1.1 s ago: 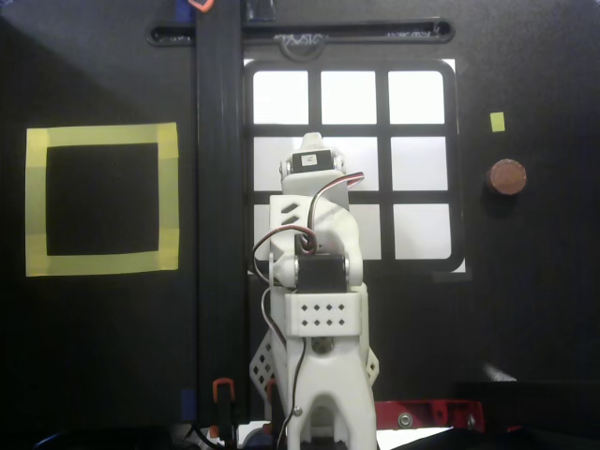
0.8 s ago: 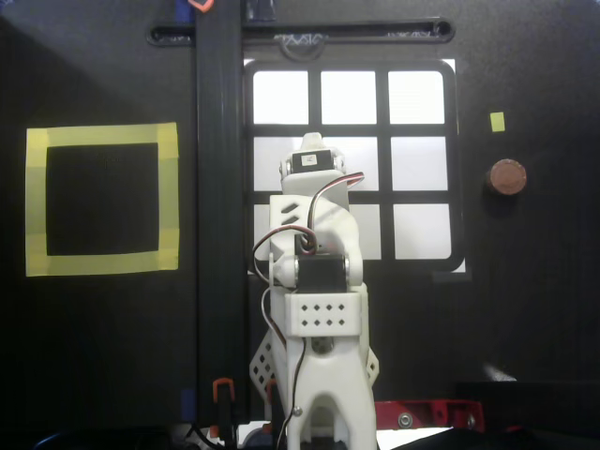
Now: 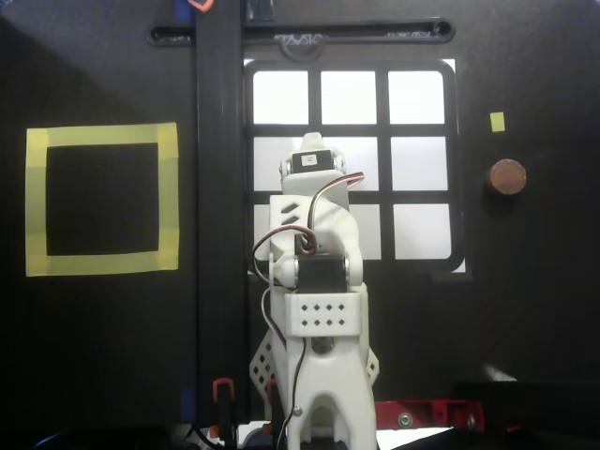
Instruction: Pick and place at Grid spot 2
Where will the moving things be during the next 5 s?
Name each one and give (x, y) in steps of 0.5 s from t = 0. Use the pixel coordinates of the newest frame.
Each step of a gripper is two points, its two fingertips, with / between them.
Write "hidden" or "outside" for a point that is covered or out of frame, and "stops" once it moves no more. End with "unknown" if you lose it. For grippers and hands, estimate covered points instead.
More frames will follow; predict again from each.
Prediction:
white robot gripper: (309, 148)/(315, 150) (317, 137)/(322, 139) (345, 33)/(352, 35) (368, 46)/(377, 49) (428, 90)/(441, 101) (514, 153)/(532, 180) (474, 160)/(519, 192) (464, 167)/(512, 193) (488, 166)/(512, 192) (490, 160)/(515, 187) (438, 135)/(465, 158)

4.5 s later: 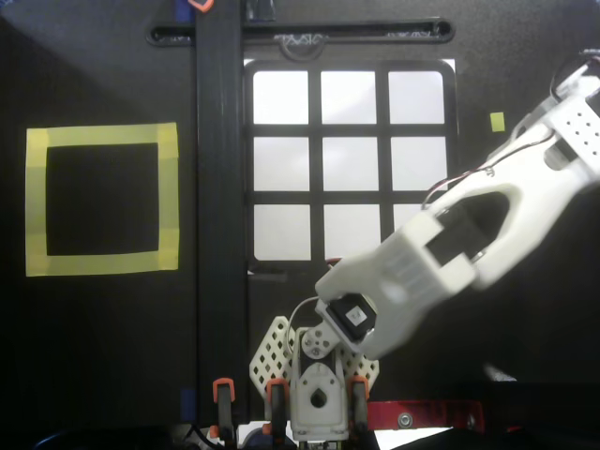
white robot gripper: (490, 160)/(515, 187) (438, 135)/(465, 158) (387, 109)/(415, 129) (335, 83)/(366, 100) (350, 88)/(380, 107) (344, 91)/(373, 108) (341, 90)/(367, 104) (342, 88)/(363, 100) (342, 86)/(359, 96) (331, 103)/(343, 109) (321, 120)/(327, 122)

